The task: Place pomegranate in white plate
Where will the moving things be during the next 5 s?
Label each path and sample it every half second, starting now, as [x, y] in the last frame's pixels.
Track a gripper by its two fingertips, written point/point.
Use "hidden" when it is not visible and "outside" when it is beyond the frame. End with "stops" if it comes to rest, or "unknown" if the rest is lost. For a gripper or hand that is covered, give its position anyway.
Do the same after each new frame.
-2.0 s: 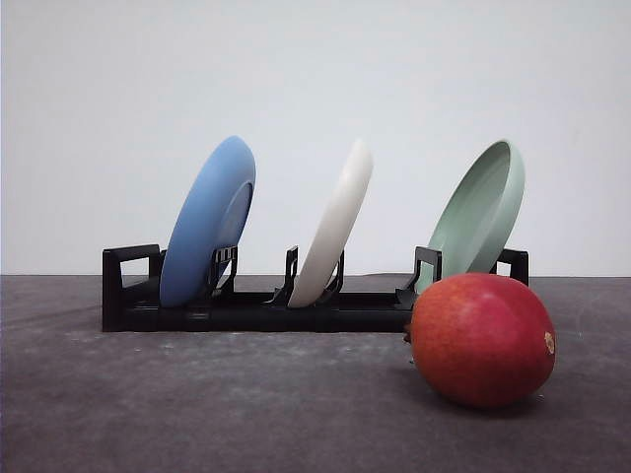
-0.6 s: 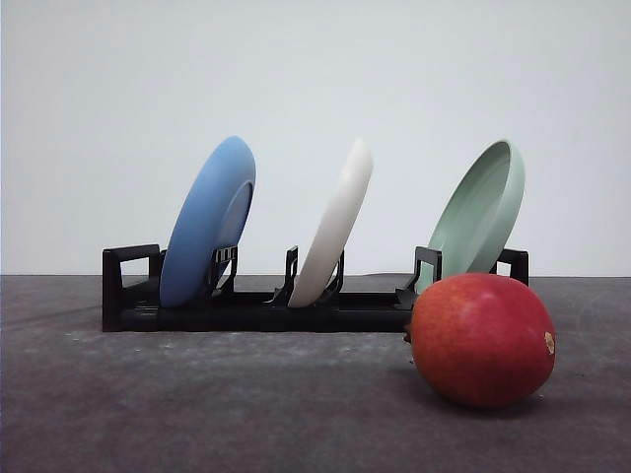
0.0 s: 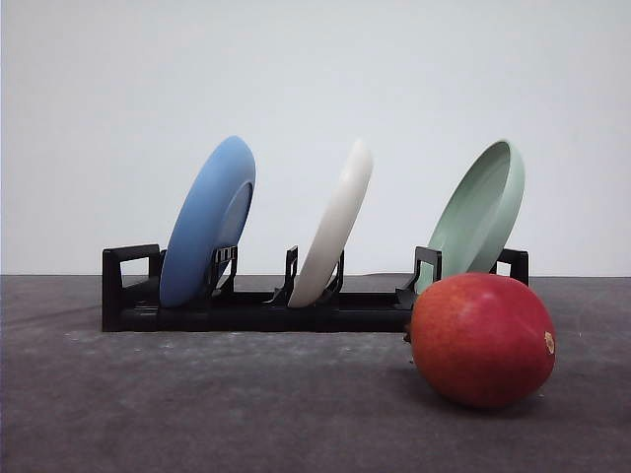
white plate: [332, 224] [332, 224] [332, 224] [332, 224] [332, 224] [332, 224] [332, 221] [328, 208] [327, 164] [312, 120] [243, 136]
robot's left gripper: outside outside/[15, 47] [44, 38]/[63, 16] [195, 55]/[218, 39] [306, 121]/[338, 114] [357, 178]/[391, 176] [370, 209]/[380, 209] [370, 185]/[371, 185] [359, 115]/[360, 114] [360, 44]/[362, 43] [322, 43]/[323, 42]

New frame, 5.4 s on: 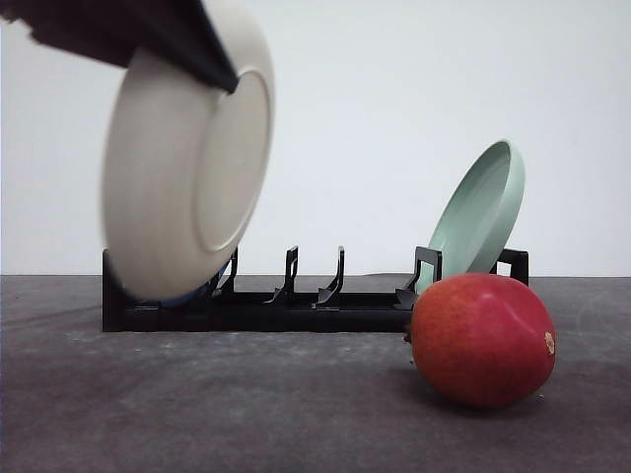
white plate: [187, 150] [161, 228] [217, 317] [229, 360] [226, 373] stops
red pomegranate: [482, 340] [482, 340] [482, 340] [482, 340] [482, 340] [482, 340] [482, 340] [482, 340] [482, 340] [488, 338] [497, 336]
robot's left gripper: [232, 91]/[233, 91] [174, 238]/[174, 238] [212, 360]/[211, 361] [223, 359]/[198, 422] [208, 261]/[221, 263] [95, 151]/[129, 138] [30, 130]/[68, 118] outside/[24, 162] stops
robot's right gripper: outside outside outside outside outside outside outside [617, 53]/outside [511, 163]/[576, 197] [413, 249]/[480, 269] [417, 359]/[483, 367]

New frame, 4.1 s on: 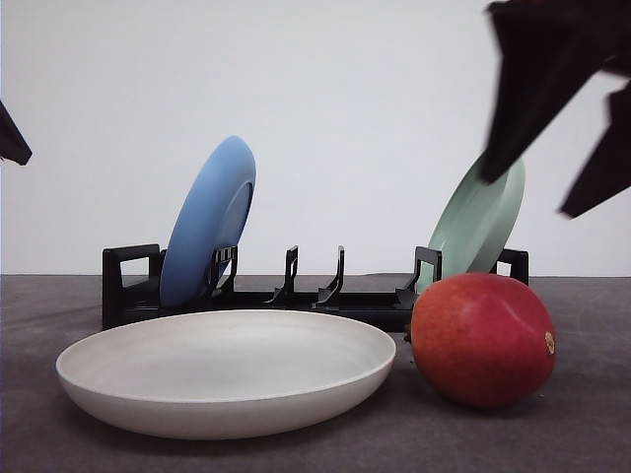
red pomegranate: [482, 340] [491, 337] [499, 335] [458, 253] [316, 275] [253, 314] [242, 325] stops
robot's right gripper: [477, 180]/[542, 211] [408, 269]/[475, 286] [424, 362]/[480, 368] [418, 278]/[472, 290] [263, 280]/[319, 290] [188, 340]/[251, 345] [179, 347]/[246, 352] [164, 340]/[250, 348] [209, 202]/[282, 229] [387, 175]/[449, 208] [521, 187]/[589, 219]

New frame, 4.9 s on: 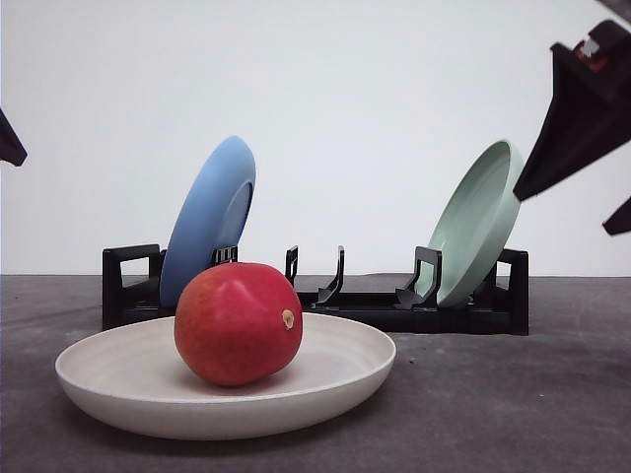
robot's left gripper: outside/[19, 163] outside outside outside outside outside stops
robot's right gripper: [518, 196]/[586, 228] [556, 204]/[557, 205] [556, 204]/[557, 205] [556, 204]/[557, 205] [556, 204]/[557, 205] [555, 203]/[557, 204] [554, 201]/[556, 202] [565, 194]/[567, 195] outside outside outside

